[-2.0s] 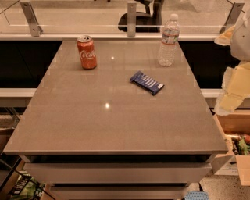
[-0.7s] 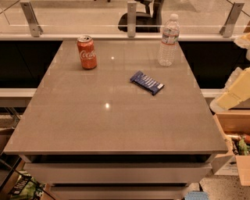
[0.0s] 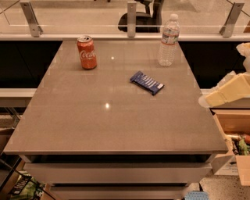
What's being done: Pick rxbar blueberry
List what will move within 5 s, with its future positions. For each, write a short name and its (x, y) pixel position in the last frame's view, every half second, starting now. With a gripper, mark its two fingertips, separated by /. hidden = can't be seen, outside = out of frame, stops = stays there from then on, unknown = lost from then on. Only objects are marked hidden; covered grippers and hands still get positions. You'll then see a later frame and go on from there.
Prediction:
robot gripper: (201, 102)/(238, 47) (188, 100)/(226, 52) (175, 98)/(214, 56) (174, 98)/(213, 56) (170, 100)/(208, 59) (165, 103)/(200, 64) (160, 105)/(193, 68) (156, 107)/(187, 72) (151, 107)/(180, 75) (146, 104)/(174, 72) (141, 101)/(168, 70)

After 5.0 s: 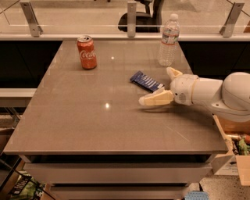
blue rxbar wrapper: (147, 83) (147, 83) (147, 83) (144, 83) (140, 84) (141, 82) (142, 82) (142, 82) (142, 82) (142, 81) (144, 78)
robot gripper: (141, 101)/(168, 70) (135, 101)/(163, 70) (133, 101)/(161, 71) (133, 98)/(153, 74) (134, 91)/(144, 78) (137, 86)/(145, 77) (138, 86)/(146, 77) (138, 86)/(146, 77) (138, 86)/(146, 77) (139, 85)/(146, 75) (140, 82)/(147, 72)

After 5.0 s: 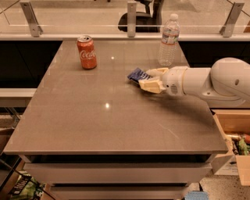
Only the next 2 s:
blue rxbar wrapper: (144, 78) (144, 75) (146, 71) (148, 66) (151, 62)
robot gripper: (140, 82)/(147, 72) (140, 79)/(147, 70) (143, 75)/(149, 65) (146, 70)/(152, 60) (149, 65)/(154, 55)

